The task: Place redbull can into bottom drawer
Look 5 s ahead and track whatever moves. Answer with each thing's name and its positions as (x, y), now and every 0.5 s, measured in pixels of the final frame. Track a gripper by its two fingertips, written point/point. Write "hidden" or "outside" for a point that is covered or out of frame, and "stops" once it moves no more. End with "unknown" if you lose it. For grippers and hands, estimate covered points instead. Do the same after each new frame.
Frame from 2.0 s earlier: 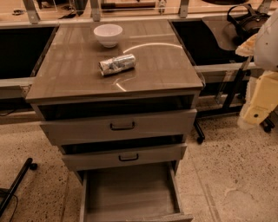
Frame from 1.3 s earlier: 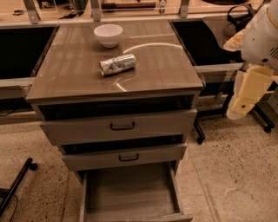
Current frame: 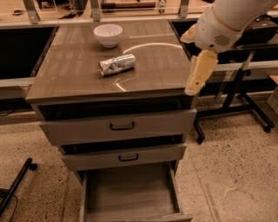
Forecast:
silver Red Bull can: (117, 65) (117, 65) (117, 65) (117, 65) (117, 65) (117, 65) (117, 65) (117, 65) (118, 68) (118, 70) (119, 69)
robot gripper with yellow fingers: (190, 92)/(182, 40) (174, 85)/(167, 38) (151, 81)/(149, 39) (148, 80)/(144, 39) (141, 79)/(136, 39) (134, 80)/(128, 42) (127, 81)/(119, 44) (123, 81)/(115, 48) (118, 79)/(113, 58) (116, 76)/(112, 64) (117, 75)/(113, 64)

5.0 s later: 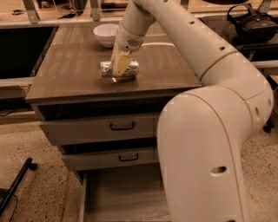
silver Red Bull can: (119, 69) (125, 68) (130, 75) (136, 87) (141, 98) (143, 123) (142, 148) (143, 150) (147, 157) (149, 164) (147, 171)
robot gripper with yellow fingers: (117, 75)/(113, 64) (124, 73)/(120, 61) (129, 80)/(126, 68) (134, 92)/(131, 79) (139, 104)/(136, 90) (141, 129)/(139, 114) (141, 153)/(139, 140) (142, 155)/(141, 142) (146, 161)/(145, 149) (146, 169)/(146, 157) (145, 175)/(145, 165)

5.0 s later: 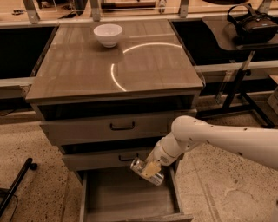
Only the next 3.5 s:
silver Red Bull can: (147, 171) (146, 174) (145, 177) (144, 181) (145, 186) (146, 188) (148, 189) (140, 188)
robot gripper with yellow fingers: (145, 175)/(145, 165) (144, 178)/(145, 168) (143, 181)/(144, 172) (142, 184)/(144, 176) (143, 188)/(145, 180) (144, 191)/(147, 183) (146, 192)/(149, 184) (142, 198)/(150, 183)

